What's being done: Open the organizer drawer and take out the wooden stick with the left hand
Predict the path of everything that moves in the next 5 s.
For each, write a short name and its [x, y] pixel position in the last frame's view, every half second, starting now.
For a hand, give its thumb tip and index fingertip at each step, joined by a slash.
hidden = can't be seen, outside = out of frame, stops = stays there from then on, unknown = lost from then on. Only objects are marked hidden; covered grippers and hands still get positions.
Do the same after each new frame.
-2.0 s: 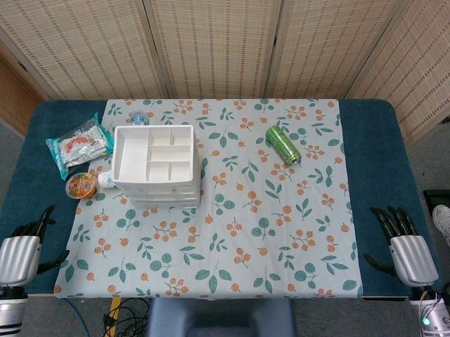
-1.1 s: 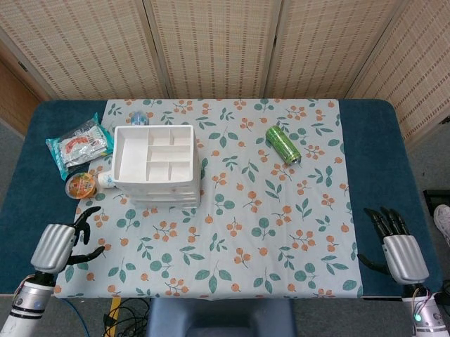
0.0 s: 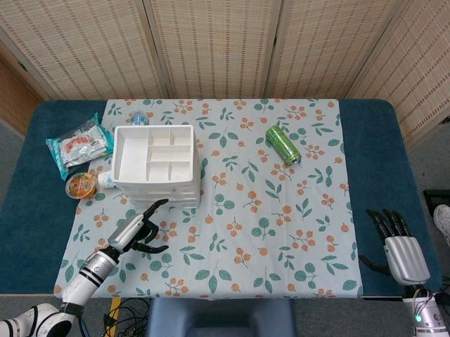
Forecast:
left hand: [168, 246]/[168, 200] [170, 237]/[165, 192] [174, 236]/[168, 192] [177, 234]/[172, 193] [177, 235]/[173, 196] [174, 241]/[172, 203] [164, 242]/[162, 200] [151, 237]/[150, 194] [149, 234]/[150, 192] [150, 231]/[153, 193] [152, 233]/[155, 200]
right hand: [360, 256]/[367, 210] [361, 256]/[368, 210] [365, 257]/[373, 211] [366, 257]/[375, 211] [366, 257]/[375, 211] stops

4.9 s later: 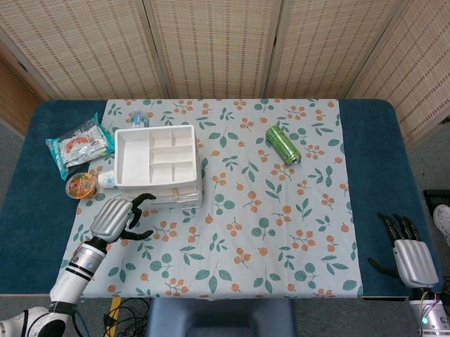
clear plastic drawer: [160, 180] [161, 188] [164, 198] [165, 203] [166, 206] [166, 211] stops
wooden stick: [174, 185] [174, 193] [177, 204] [178, 209] [178, 212] [178, 216] stops
left hand: [153, 232]/[155, 198] [152, 240]/[156, 209] [152, 250]/[158, 220] [153, 255]/[159, 225] [153, 259]/[159, 229] [154, 263]/[160, 234] [153, 266]/[159, 237] [151, 268]/[158, 236] [145, 263]/[153, 227] [139, 243]/[147, 211] [145, 230]/[155, 205]

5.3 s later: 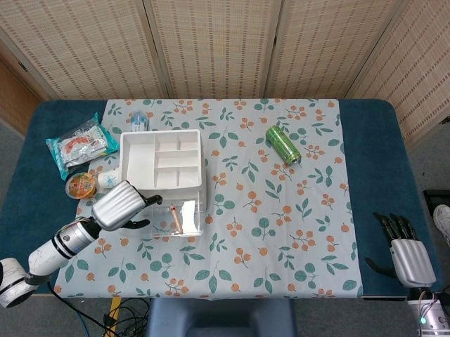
wooden stick: [176, 219] [176, 219] [176, 219] [176, 219] [176, 219] [176, 220] [176, 221] [175, 221] [175, 222] [175, 220] [166, 215]
left hand: [149, 222]/[160, 201] [153, 222]/[169, 203] [161, 224]/[178, 206] [165, 223]/[183, 206] [166, 221]/[182, 207] [166, 222]/[181, 209] [166, 222]/[180, 210] [168, 222]/[180, 211] [169, 221]/[179, 210] [167, 220]/[177, 209] [159, 215]/[167, 204]

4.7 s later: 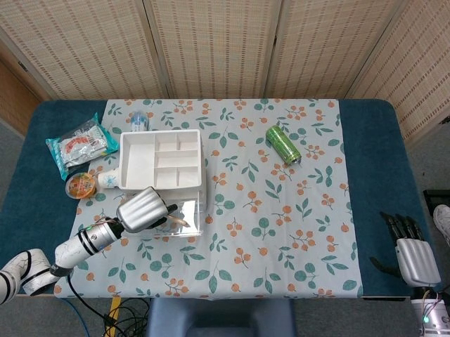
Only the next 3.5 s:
wooden stick: [175, 220] [160, 211] [124, 205] [90, 206] [86, 215] [99, 228] [116, 234] [124, 232]
left hand: [166, 219]/[176, 208] [154, 213]/[161, 201] [116, 209]/[120, 196] [83, 212]/[84, 198] [80, 220]/[82, 205] [96, 233]/[99, 218] [105, 242]/[111, 220] [103, 244]/[113, 216]

